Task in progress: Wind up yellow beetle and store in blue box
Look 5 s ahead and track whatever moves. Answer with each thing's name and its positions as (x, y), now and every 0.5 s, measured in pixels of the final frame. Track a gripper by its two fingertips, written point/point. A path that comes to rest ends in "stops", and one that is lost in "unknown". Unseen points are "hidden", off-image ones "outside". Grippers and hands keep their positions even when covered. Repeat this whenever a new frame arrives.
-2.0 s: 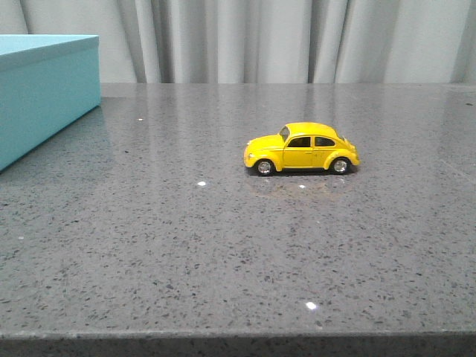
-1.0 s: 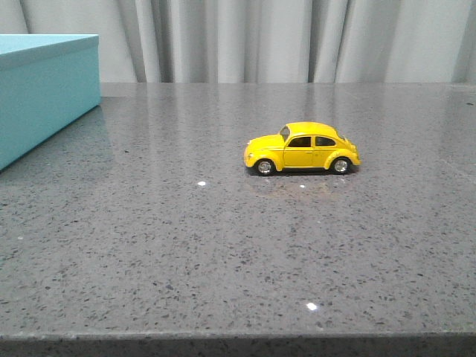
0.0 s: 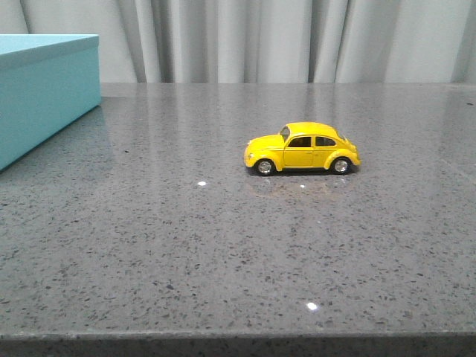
yellow toy beetle car: (301, 149) (301, 149) (301, 149) (301, 149) (301, 149) (300, 149) (298, 149) (293, 149) (332, 145) (396, 142) (279, 140)
right gripper: outside outside outside outside (312, 79)/(383, 87) (299, 100)/(368, 106) (277, 135)/(344, 138) (274, 141)/(342, 144) (314, 138)/(382, 141) (381, 131)/(450, 132) outside

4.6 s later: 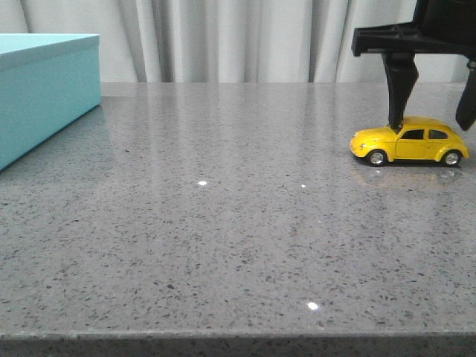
yellow toy beetle car: (410, 141) (247, 139) (118, 138) (86, 138) (86, 138) (86, 138) (86, 138) (86, 138) (87, 139) hidden hidden
left gripper: outside outside outside outside outside (76, 45)/(89, 34) (90, 90)/(100, 74) (106, 136)/(112, 114) (111, 139)/(116, 121) outside outside

